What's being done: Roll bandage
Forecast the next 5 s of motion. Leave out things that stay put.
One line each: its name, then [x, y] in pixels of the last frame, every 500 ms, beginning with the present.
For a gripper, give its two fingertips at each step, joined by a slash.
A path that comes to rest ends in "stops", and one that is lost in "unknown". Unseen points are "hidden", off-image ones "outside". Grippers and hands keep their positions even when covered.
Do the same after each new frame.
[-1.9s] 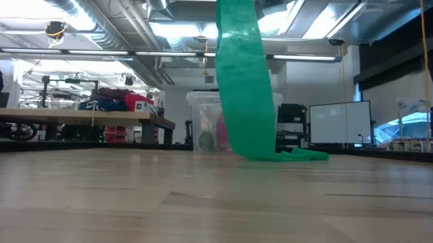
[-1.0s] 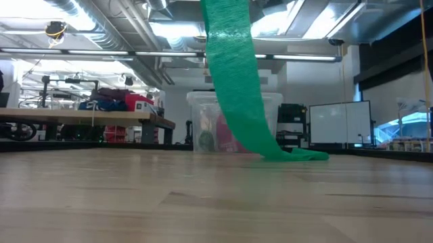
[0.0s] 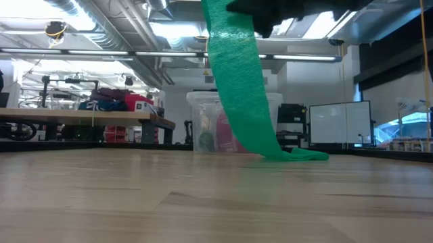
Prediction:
green bandage: [242, 80] [246, 80] [252, 77] [260, 75] [273, 75] [292, 78] [286, 82] [262, 86] [253, 100] [260, 110] [260, 110]
robot's left gripper: outside outside outside outside outside [209, 1]/[209, 1] outside [233, 12]/[233, 12] [240, 60]/[240, 60] [244, 69]/[244, 69] [244, 69]/[245, 69]
robot's right gripper: [224, 12]/[225, 25] [229, 26]/[229, 26] [229, 13]/[229, 14] outside outside outside outside outside [211, 41]/[215, 49] [219, 35]/[222, 49] [249, 59]/[252, 68]

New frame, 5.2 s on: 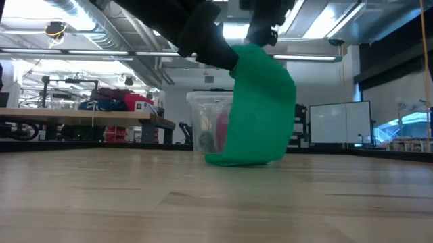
green bandage: [260, 110] [254, 88] [249, 66] [249, 47] [251, 29] [252, 16] [251, 11] [251, 7] [263, 12] [274, 29] [269, 53]
robot's left gripper: [245, 69]/[245, 69] [245, 69]/[245, 69] outside outside outside outside [238, 9]/[238, 9] outside outside outside outside
robot's right gripper: [252, 35]/[251, 50] [283, 0]/[280, 15] outside/[292, 8] [263, 51]/[261, 57] [254, 29]/[250, 35] outside outside outside [273, 34]/[278, 34] [277, 40]/[278, 45] [306, 22]/[299, 38]

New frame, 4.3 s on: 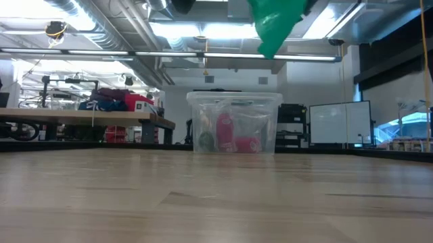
green bandage: [276, 19] [271, 43] [267, 68] [264, 83] [264, 83] [268, 82] [273, 81] [269, 81] [259, 82] [250, 82] [249, 82]
robot's right gripper: [269, 32]/[274, 33] [299, 45]/[297, 52] outside/[296, 16] outside outside outside [238, 9]/[238, 9] [237, 6]/[237, 6] outside outside [250, 5]/[246, 19]

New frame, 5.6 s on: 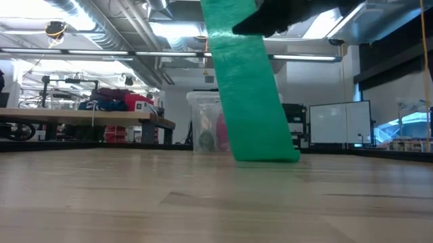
green bandage: [247, 82] [260, 79] [271, 74] [296, 73] [330, 50] [281, 28] [265, 14] [267, 12] [275, 61] [274, 88] [271, 91]
robot's left gripper: outside outside outside outside [216, 4]/[216, 4] [229, 17]/[228, 18] outside outside [256, 47]/[256, 47] [249, 69]/[249, 68] [249, 67]/[250, 66]
robot's right gripper: [234, 32]/[234, 32] [249, 20]/[249, 20] outside outside outside outside outside [224, 8]/[227, 13] [228, 64]/[234, 74] [236, 67]/[241, 75] [239, 54]/[241, 66]

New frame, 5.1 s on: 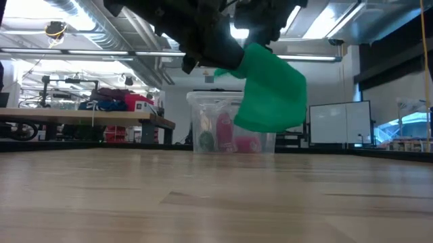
green bandage: [271, 91] [253, 107] [258, 83] [250, 43] [251, 36] [249, 37] [254, 30] [260, 22] [256, 36] [249, 57] [243, 77]
robot's left gripper: [249, 68]/[250, 67] [249, 68]/[250, 67] [253, 35]/[254, 35] outside outside outside outside outside outside outside outside
robot's right gripper: [244, 59]/[245, 70] [269, 40]/[269, 49] outside/[306, 14] [315, 36]/[306, 48] [294, 23]/[284, 35] [289, 13]/[287, 16] outside outside [296, 55]/[298, 57] [301, 16]/[295, 35] outside/[248, 20]

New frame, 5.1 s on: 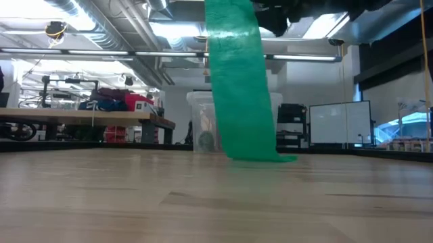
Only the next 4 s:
green bandage: [242, 81] [243, 81] [261, 79] [260, 79] [253, 79] [248, 80] [249, 81] [270, 80] [280, 80]
robot's right gripper: outside/[242, 15] outside/[232, 5] outside outside outside/[253, 1] [267, 9]/[262, 24] [235, 14]/[233, 22] [267, 22]/[267, 22] [265, 6]/[265, 6]

